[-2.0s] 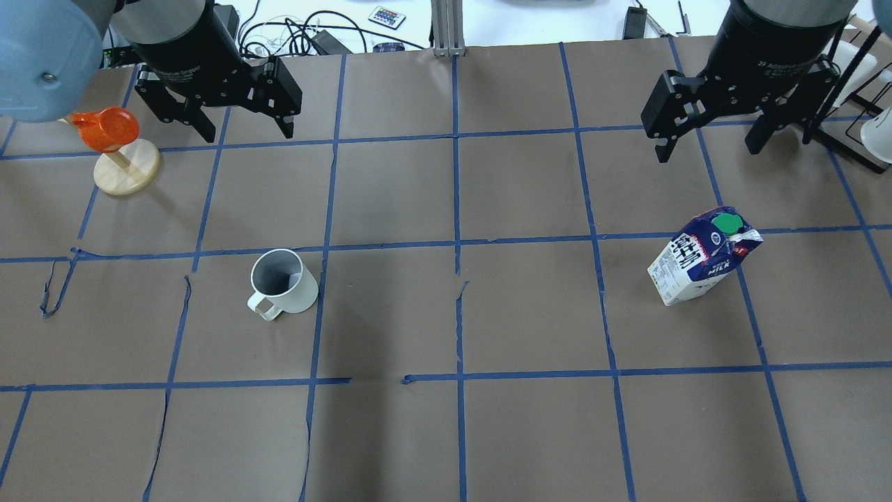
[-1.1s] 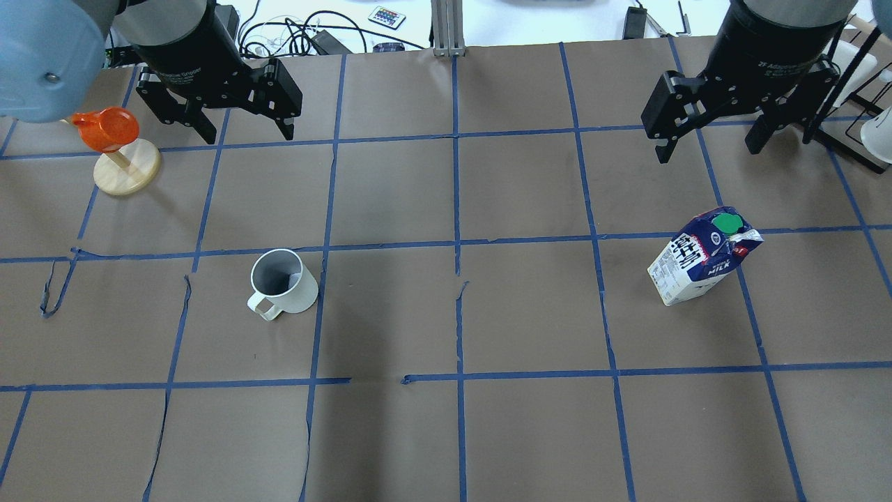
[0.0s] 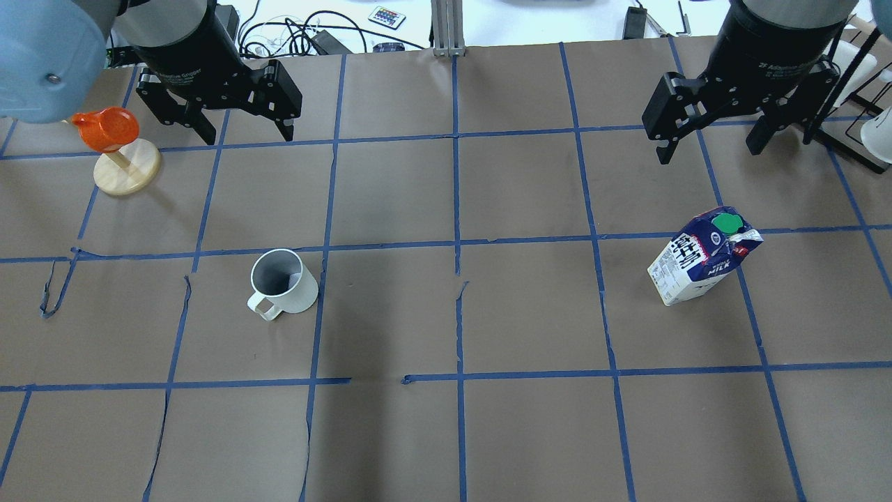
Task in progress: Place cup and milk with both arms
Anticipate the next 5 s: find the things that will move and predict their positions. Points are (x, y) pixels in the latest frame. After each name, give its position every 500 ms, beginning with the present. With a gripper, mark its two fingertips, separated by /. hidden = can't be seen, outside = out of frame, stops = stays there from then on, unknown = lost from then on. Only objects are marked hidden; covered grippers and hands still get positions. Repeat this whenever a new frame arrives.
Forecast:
white mug: (284, 283) (284, 283) (284, 283) (284, 283) (284, 283) (284, 283) (284, 283) (284, 283) (283, 277) (317, 259) (389, 267)
blue and white milk carton: (702, 257) (702, 257) (702, 257) (702, 257) (702, 257) (702, 257) (702, 257) (702, 257) (703, 256) (708, 250) (715, 233)
robot's left gripper: (216, 140)/(287, 135) (216, 141)/(287, 136) (217, 142)/(288, 137) (220, 153)/(289, 151) (193, 178)/(255, 178) (216, 237)/(267, 237) (228, 274)/(275, 273) (235, 280)/(270, 280) (253, 275)/(255, 275) (286, 247)/(288, 246) (364, 261)/(366, 260)
robot's right gripper: (664, 157)/(747, 149) (664, 156)/(747, 149) (668, 156)/(751, 149) (669, 159)/(751, 153) (698, 171)/(774, 162) (715, 199)/(784, 190) (705, 228)/(767, 221) (692, 248)/(751, 242) (691, 242)/(746, 236) (706, 232)/(731, 229) (717, 209)/(738, 206)

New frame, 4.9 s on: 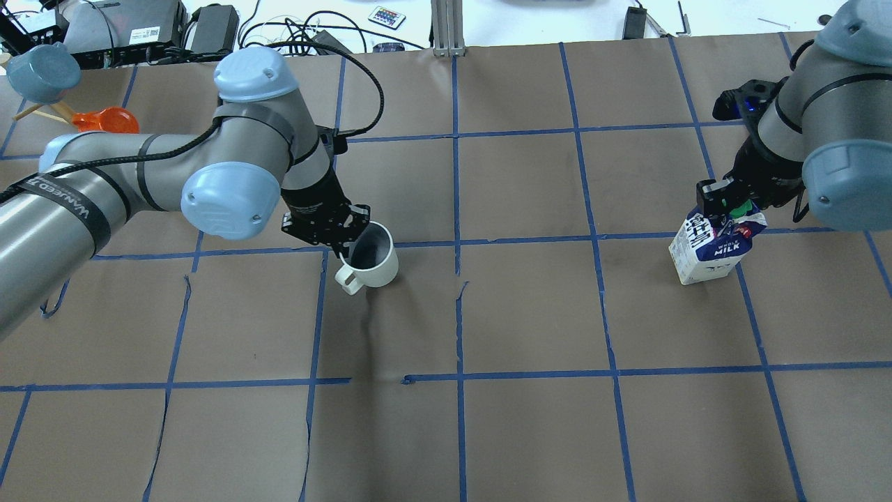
white mug: (368, 257) (434, 292) (461, 325) stops
blue and white milk carton: (715, 243) (708, 215) (668, 213) (605, 237) (561, 274) (541, 295) (530, 301) (520, 302) stops
robot's left gripper: (341, 253)/(343, 253) (409, 290)/(412, 290) (433, 323)/(436, 322) (430, 324)/(448, 320) (374, 266)/(430, 254) (294, 219)/(353, 213) (221, 192)/(291, 187) (198, 167)/(271, 159) (214, 143)/(284, 129) stops
robot's right gripper: (713, 220)/(734, 217) (710, 186)/(732, 185) (669, 185)/(691, 186) (601, 205)/(624, 207) (547, 250)/(569, 250) (532, 274)/(554, 274) (515, 279)/(537, 280) (500, 272)/(540, 274) (496, 248)/(558, 251) (531, 200)/(597, 201) (607, 161)/(678, 158)

